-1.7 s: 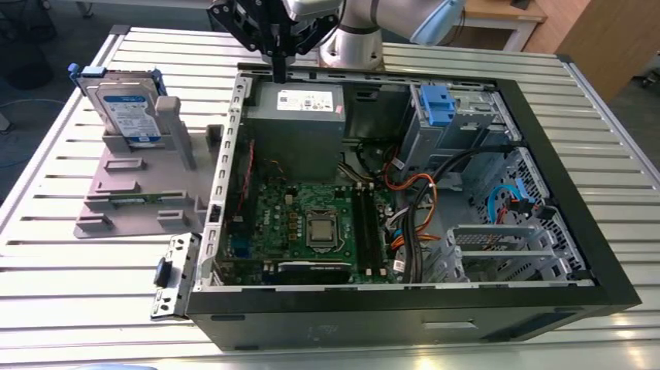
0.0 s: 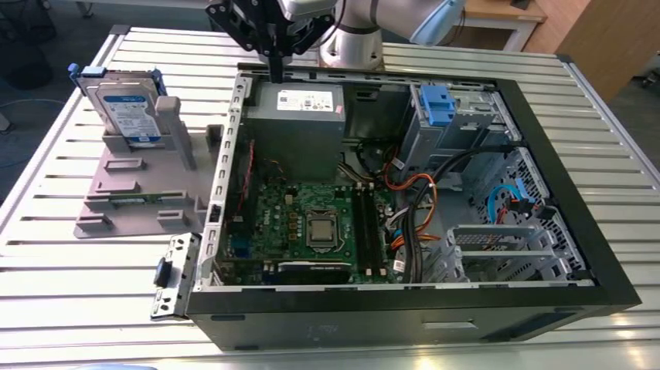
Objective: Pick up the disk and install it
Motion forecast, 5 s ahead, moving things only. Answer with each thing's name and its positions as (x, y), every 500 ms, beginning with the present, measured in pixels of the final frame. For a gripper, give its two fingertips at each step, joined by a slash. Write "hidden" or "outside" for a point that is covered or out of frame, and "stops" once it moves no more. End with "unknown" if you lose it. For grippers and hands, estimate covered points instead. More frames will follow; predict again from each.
gripper: (281, 82)/(280, 82) (280, 82)/(279, 82) (279, 82)/(279, 82) (278, 82)/(278, 81) (277, 81)/(276, 81) (270, 81)/(270, 81) (267, 81)/(267, 81) (257, 81)/(256, 81) stops

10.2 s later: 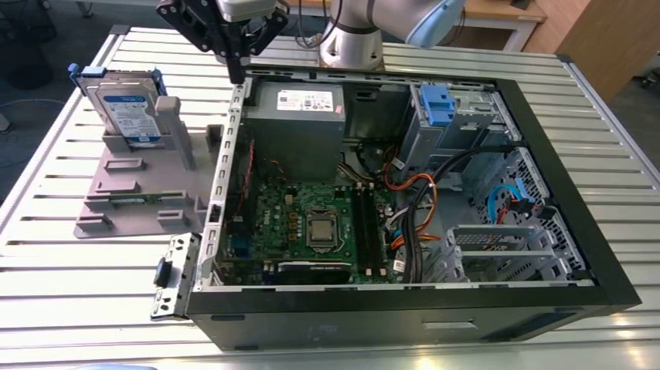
gripper: (242, 83)/(242, 83) (241, 83)/(241, 83) (235, 84)/(235, 84) (234, 84)/(234, 84) (232, 85)/(232, 84) (231, 85)/(231, 85) (230, 85)/(230, 85) (229, 85)/(229, 85) (227, 85)/(227, 85) stops

